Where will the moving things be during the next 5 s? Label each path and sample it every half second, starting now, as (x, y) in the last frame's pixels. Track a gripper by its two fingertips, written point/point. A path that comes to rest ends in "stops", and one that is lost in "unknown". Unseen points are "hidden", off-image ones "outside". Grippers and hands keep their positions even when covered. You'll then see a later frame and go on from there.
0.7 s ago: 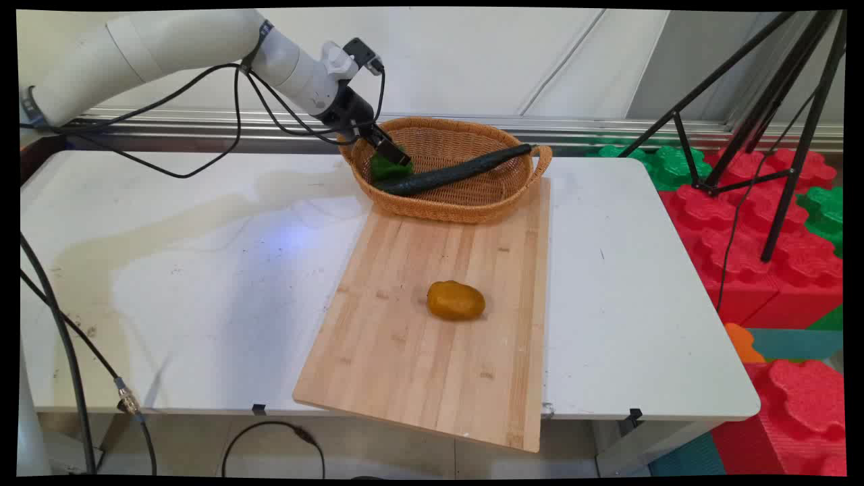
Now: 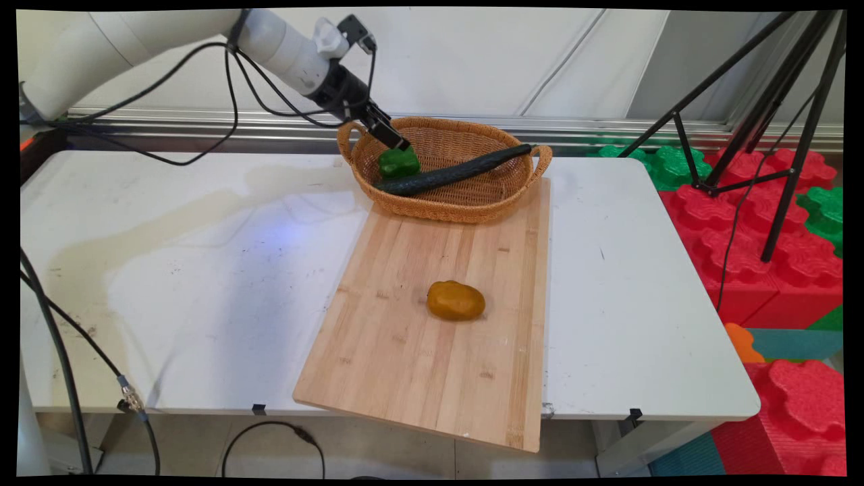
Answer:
black robot gripper: (405, 147)/(389, 120) (393, 135)/(379, 106) (372, 127)/(362, 96) (344, 127)/(337, 95) (336, 140)/(334, 104) (339, 161)/(343, 119) (358, 227)/(372, 177) (383, 267)/(400, 216) (409, 302)/(428, 251) (427, 315)/(444, 264) (439, 321)/(453, 273)

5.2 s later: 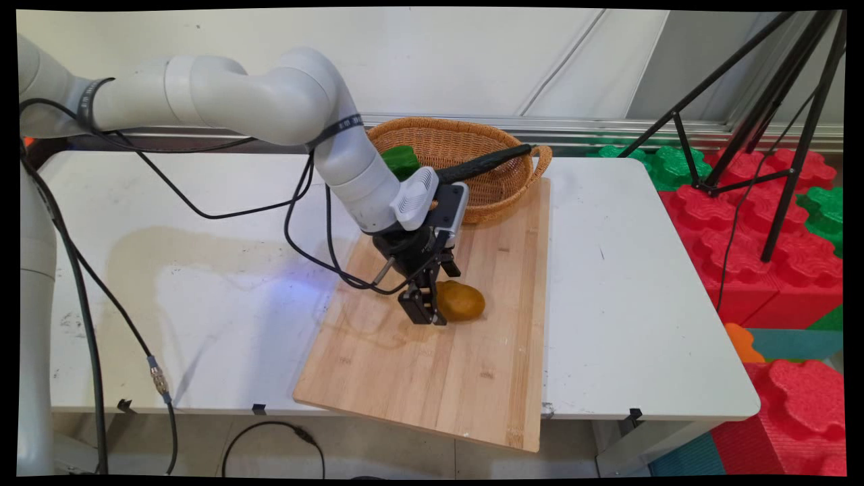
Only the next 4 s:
yellow-brown potato: (456, 301) (459, 299) (459, 291) (450, 274) (428, 248) (406, 210) (404, 162) (416, 135) (424, 132)
black robot gripper: (443, 323)/(456, 275) (450, 318)/(459, 278) (452, 309)/(458, 274) (442, 294)/(448, 258) (419, 268)/(424, 231) (397, 230)/(397, 191) (399, 180)/(392, 144) (416, 150)/(404, 121) (427, 146)/(414, 123)

